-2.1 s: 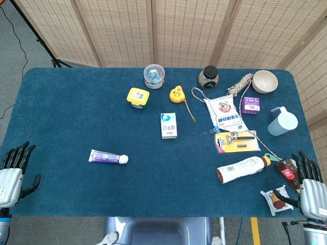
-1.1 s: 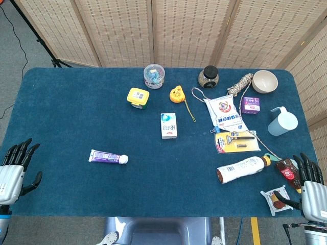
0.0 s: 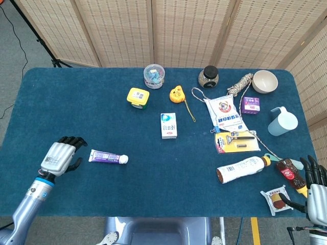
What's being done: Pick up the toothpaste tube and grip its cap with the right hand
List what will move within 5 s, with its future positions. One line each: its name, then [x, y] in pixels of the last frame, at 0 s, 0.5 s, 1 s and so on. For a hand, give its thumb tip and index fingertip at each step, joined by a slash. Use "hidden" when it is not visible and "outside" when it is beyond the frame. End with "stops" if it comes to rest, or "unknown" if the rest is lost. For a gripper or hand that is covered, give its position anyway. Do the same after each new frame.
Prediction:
purple and white toothpaste tube: [108, 157] [108, 157] [108, 157] [109, 157] [109, 157] [109, 158] [109, 159] [110, 159] [110, 155] [113, 155] [123, 159]
left robot hand: [81, 159]/[87, 145] [96, 164]/[103, 146] [107, 165]/[114, 148] [111, 165]/[118, 151] [113, 164]/[118, 152] [113, 164]/[118, 153] [114, 165]/[118, 155] [114, 165]/[119, 155] [114, 161]/[119, 151] [117, 160]/[122, 152] [126, 163]/[132, 156]
right robot hand: [280, 194]/[301, 158] [284, 195]/[306, 159] [288, 197]/[311, 161] [289, 198]/[314, 163] [291, 199]/[316, 164] [292, 199]/[318, 165] [292, 200]/[319, 165] [292, 199]/[319, 164] [286, 195]/[310, 160] [271, 191]/[289, 152] [244, 191]/[250, 155]

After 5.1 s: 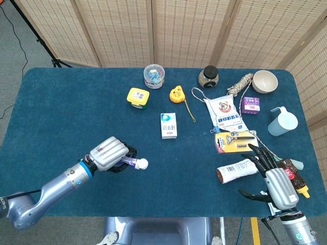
purple and white toothpaste tube: [125, 159] [135, 159] [145, 157] [155, 156] [161, 155] [161, 156] [162, 155] [162, 154] [162, 153] [158, 151] [152, 146]
left robot hand: [128, 164]/[134, 156] [138, 164]/[145, 156] [147, 162]/[154, 155] [156, 161]/[164, 154] [161, 159]/[169, 153] [162, 159]/[170, 153] [163, 160]/[172, 152] [163, 158]/[171, 151] [163, 157]/[171, 150] [160, 155]/[168, 148] [155, 151]/[162, 143]
right robot hand: [239, 191]/[242, 155] [218, 195]/[212, 161] [204, 194]/[196, 160] [201, 194]/[192, 160] [196, 195]/[186, 162] [193, 195]/[182, 162] [191, 195]/[179, 162] [191, 196]/[180, 163] [189, 196]/[179, 165] [191, 193]/[183, 158] [192, 191]/[191, 149]

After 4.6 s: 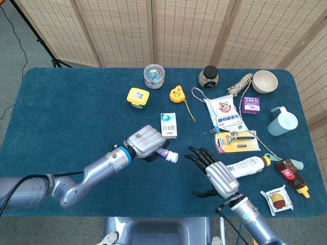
purple and white toothpaste tube: [157, 150] [151, 145] [154, 145] [156, 146] [163, 147] [169, 148] [175, 150] [179, 150] [180, 149] [176, 147] [175, 146]
left robot hand: [159, 155]/[167, 147] [154, 150]/[160, 142] [156, 150]/[163, 142] [159, 150]/[166, 142] [166, 152]/[172, 143] [172, 153]/[178, 144] [179, 154]/[185, 145] [183, 154]/[188, 145] [184, 153]/[190, 144] [182, 151]/[186, 142] [182, 150]/[187, 141]
right robot hand: [192, 192]/[184, 156] [192, 190]/[192, 148] [206, 172]/[200, 143] [216, 156]/[206, 139] [215, 151]/[206, 134] [210, 150]/[202, 134] [208, 147]/[200, 132] [206, 145]/[199, 130] [203, 142]/[196, 128] [195, 139]/[190, 127] [194, 137]/[190, 125]

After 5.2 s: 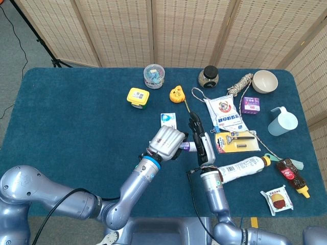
purple and white toothpaste tube: [174, 145] [175, 144] [174, 144] [173, 144] [173, 145] [172, 145] [172, 146] [168, 145] [153, 145] [137, 151] [129, 161]
left robot hand: [181, 149]/[186, 140] [182, 148]/[186, 139] [182, 148]/[187, 139] [182, 148]/[187, 139] [181, 148]/[186, 138] [181, 148]/[186, 138] [181, 148]/[186, 139] [177, 148]/[182, 139] [162, 148]/[167, 139] [146, 151]/[153, 140] [138, 153]/[149, 135]
right robot hand: [194, 137]/[189, 125] [195, 136]/[190, 125] [195, 136]/[189, 125] [194, 136]/[188, 125] [193, 136]/[187, 124] [193, 136]/[187, 124] [192, 136]/[186, 125] [195, 136]/[191, 124] [203, 135]/[201, 123] [210, 134]/[211, 120] [216, 132]/[219, 119]

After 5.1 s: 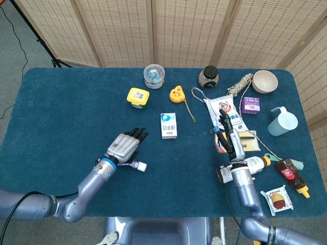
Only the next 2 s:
left robot hand: [136, 153]/[149, 134] [117, 142]/[128, 119] [78, 140]/[85, 114] [46, 146]/[54, 130] [36, 158]/[43, 143]
right robot hand: [217, 132]/[220, 118] [222, 136]/[230, 115] [227, 150]/[246, 115] [251, 158]/[264, 121] [268, 169]/[283, 134]

